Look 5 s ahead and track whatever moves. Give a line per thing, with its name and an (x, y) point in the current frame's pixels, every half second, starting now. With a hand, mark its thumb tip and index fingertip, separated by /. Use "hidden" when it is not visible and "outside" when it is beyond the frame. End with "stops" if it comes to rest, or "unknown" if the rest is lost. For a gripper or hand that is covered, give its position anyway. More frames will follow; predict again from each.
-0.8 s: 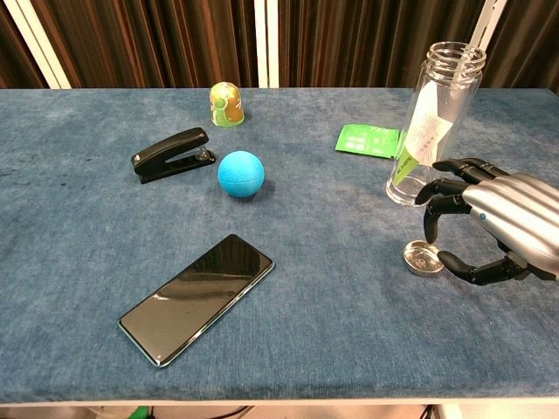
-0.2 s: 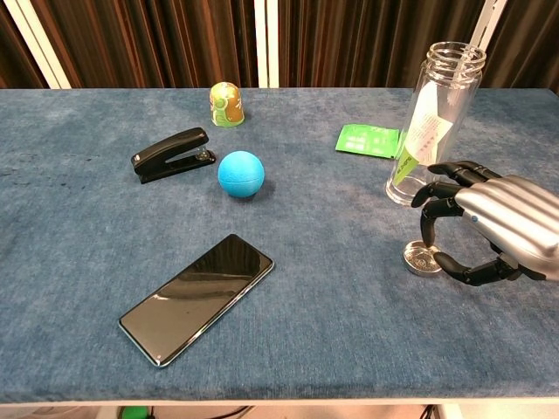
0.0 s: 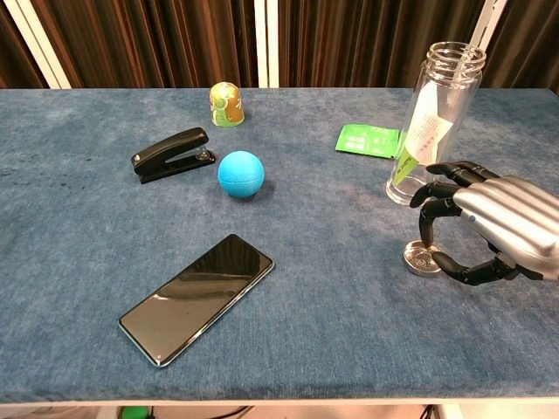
round metal tea strainer: (424, 258) (424, 260) (425, 256) (412, 186) (445, 42) (459, 35) (461, 44) (458, 51) (456, 56) stops
black and silver robot hand: (434, 255)/(427, 245) (430, 256)/(427, 249) (430, 253)/(428, 247) (429, 186)/(421, 174) (458, 31)/(450, 24) (467, 21)/(466, 14) (468, 31)/(467, 24) (464, 39)/(464, 30) (464, 43)/(465, 15) (468, 40)/(466, 2) (504, 64)/(474, 15)

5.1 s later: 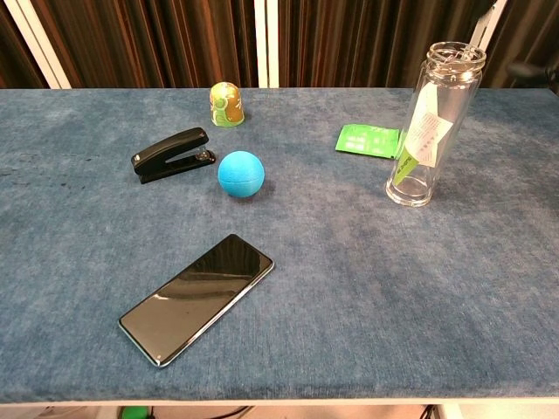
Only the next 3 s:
black and silver robot hand: (509, 68)/(475, 17) (494, 86)/(468, 51) (487, 96)/(467, 64) (486, 102)/(471, 64) (486, 107)/(472, 64) (497, 86)/(473, 51) outside

